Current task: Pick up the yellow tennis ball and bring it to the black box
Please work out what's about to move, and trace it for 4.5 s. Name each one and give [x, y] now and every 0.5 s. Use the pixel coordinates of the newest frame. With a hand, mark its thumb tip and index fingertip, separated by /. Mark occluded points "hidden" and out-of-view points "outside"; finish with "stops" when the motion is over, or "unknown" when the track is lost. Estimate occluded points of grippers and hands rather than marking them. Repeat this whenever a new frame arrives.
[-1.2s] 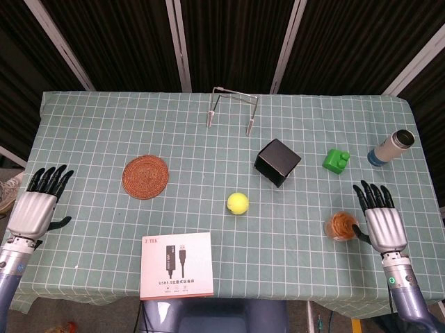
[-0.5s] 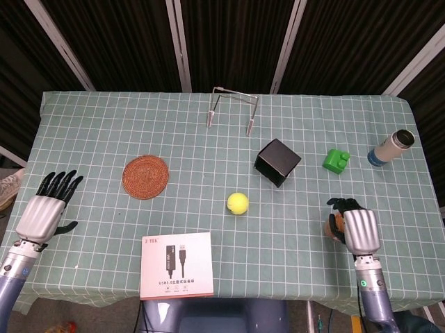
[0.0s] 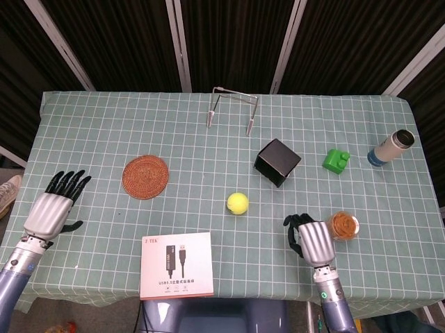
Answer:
yellow tennis ball: [238, 203] [238, 203] [238, 203] [238, 202] [238, 200] [245, 194] [258, 183] [266, 172] [272, 163] [275, 160]
left robot hand: [82, 222]/[90, 177] [78, 219]/[85, 173] [75, 218]/[80, 172] [74, 219]/[79, 172] [76, 220]/[82, 173] [76, 219]/[81, 172] [75, 218]/[79, 171] stops
right robot hand: [291, 226]/[284, 225] [260, 236]/[253, 237] [238, 234]/[233, 236] [229, 228]/[222, 226] [227, 222]/[218, 214] [231, 216]/[220, 200] [241, 207]/[231, 186] [253, 198]/[244, 175] [261, 190]/[253, 167] [263, 190]/[256, 166]

